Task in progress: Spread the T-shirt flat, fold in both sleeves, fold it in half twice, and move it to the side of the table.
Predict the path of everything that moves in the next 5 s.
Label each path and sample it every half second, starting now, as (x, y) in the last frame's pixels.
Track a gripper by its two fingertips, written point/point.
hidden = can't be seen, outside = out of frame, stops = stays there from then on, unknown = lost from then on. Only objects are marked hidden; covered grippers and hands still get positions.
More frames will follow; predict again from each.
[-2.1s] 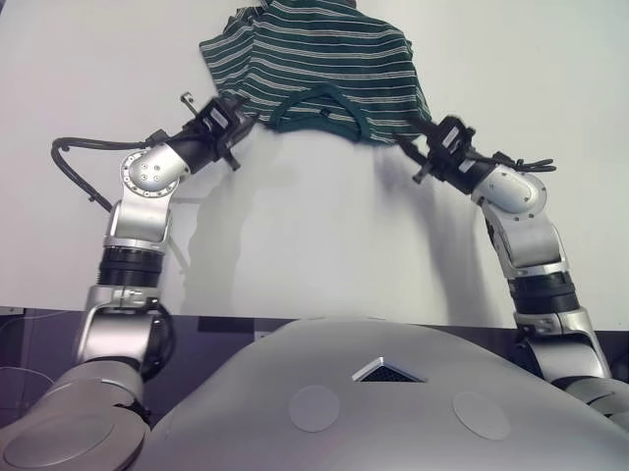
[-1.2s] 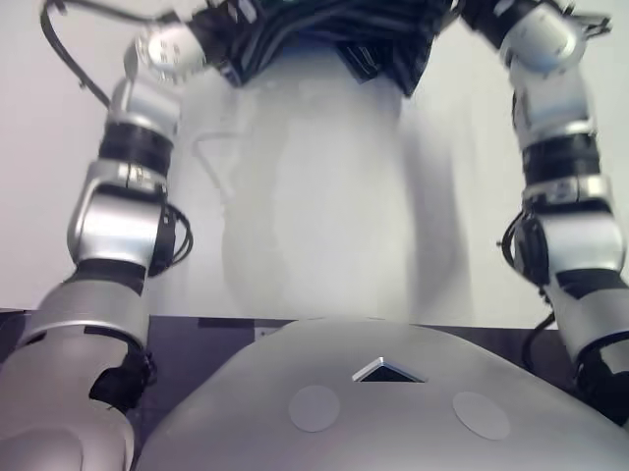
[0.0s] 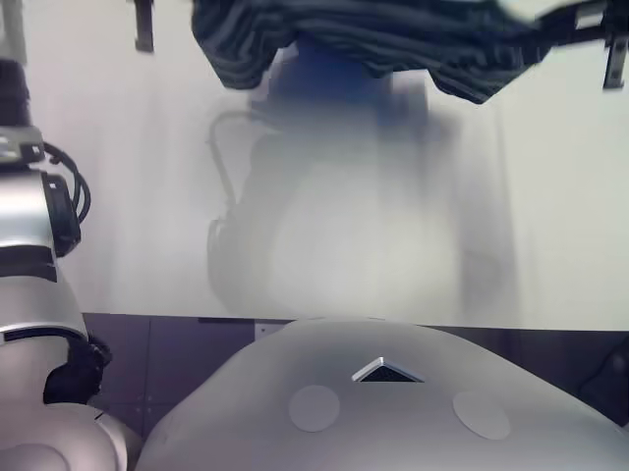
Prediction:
green striped T-shirt: (360, 27) (366, 167) (370, 168) (375, 169) (379, 171) (380, 155) (380, 139) (380, 132) (383, 134) stops
left gripper: outside (291, 246)/(291, 251) (297, 207)/(298, 212) (304, 168)/(305, 172) (311, 129)/(313, 132) (284, 141)/(284, 145) (257, 153)/(256, 157) (249, 164)/(249, 168) (247, 159)/(247, 163) (267, 128)/(267, 132) (349, 171)/(349, 175)
right gripper: (496, 40)/(497, 46) (439, 235)/(440, 243) (439, 157)/(439, 162) (439, 79)/(437, 81) (439, 0)/(435, 0) (423, 63)/(420, 64) (407, 125)/(404, 128) (389, 157)/(388, 161) (400, 175)/(399, 179) (416, 137)/(415, 141) (502, 141)/(492, 148)

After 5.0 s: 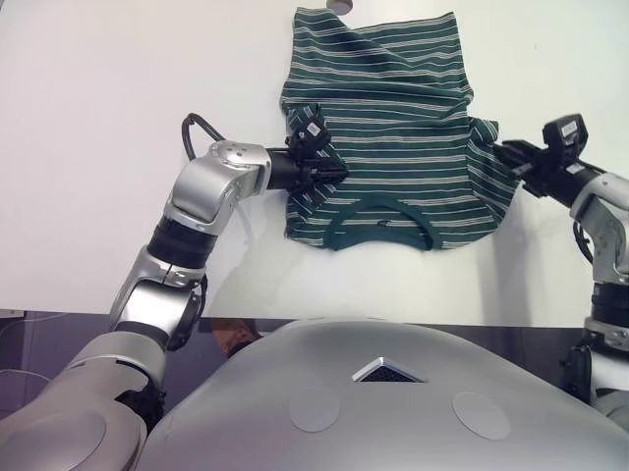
green striped T-shirt: (386, 136) (385, 137) (375, 135) (378, 134) (379, 135) (378, 135) (379, 131) (380, 127) (380, 123) (381, 116) (374, 113)
left gripper: (349, 171)/(349, 175) (323, 120)/(323, 124) (322, 129)/(322, 133) (271, 172)/(272, 196) (282, 192)/(282, 218) (311, 204)/(310, 225) (307, 163)/(307, 178) (304, 122)/(304, 131) (301, 80)/(301, 84) (309, 37)/(314, 43) (296, 94)/(298, 100)
right gripper: (502, 141)/(492, 148) (508, 170)/(506, 175) (410, 175)/(409, 180) (460, 194)/(456, 218) (470, 191)/(467, 220) (461, 183)/(459, 210) (459, 151)/(457, 171) (457, 120)/(456, 132) (455, 88)/(454, 93) (473, 39)/(466, 45) (454, 92)/(451, 99)

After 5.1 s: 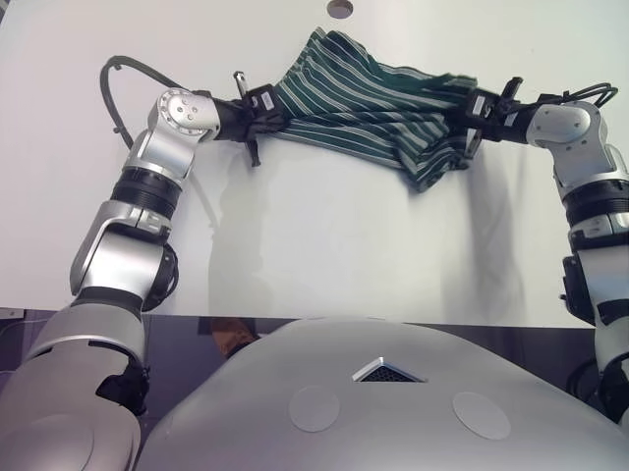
green striped T-shirt: (372, 113) (361, 139) (361, 139) (355, 150) (355, 150) (355, 144) (352, 118) (346, 107) stops
left gripper: (293, 111)/(294, 117) (294, 59)/(295, 63) (320, 197)/(320, 202) (254, 182)/(258, 190) (289, 190)/(290, 200) (313, 177)/(312, 187) (293, 97)/(293, 103) (291, 85)/(291, 91) (304, 136)/(304, 140) (311, 141)/(311, 145) (316, 135)/(316, 139)
right gripper: (448, 108)/(447, 115) (399, 157)/(399, 162) (413, 117)/(412, 121) (430, 150)/(427, 165) (413, 174)/(412, 188) (403, 175)/(405, 188) (416, 95)/(415, 103) (389, 70)/(387, 78) (341, 116)/(340, 121) (329, 120)/(329, 125) (327, 114)/(327, 119)

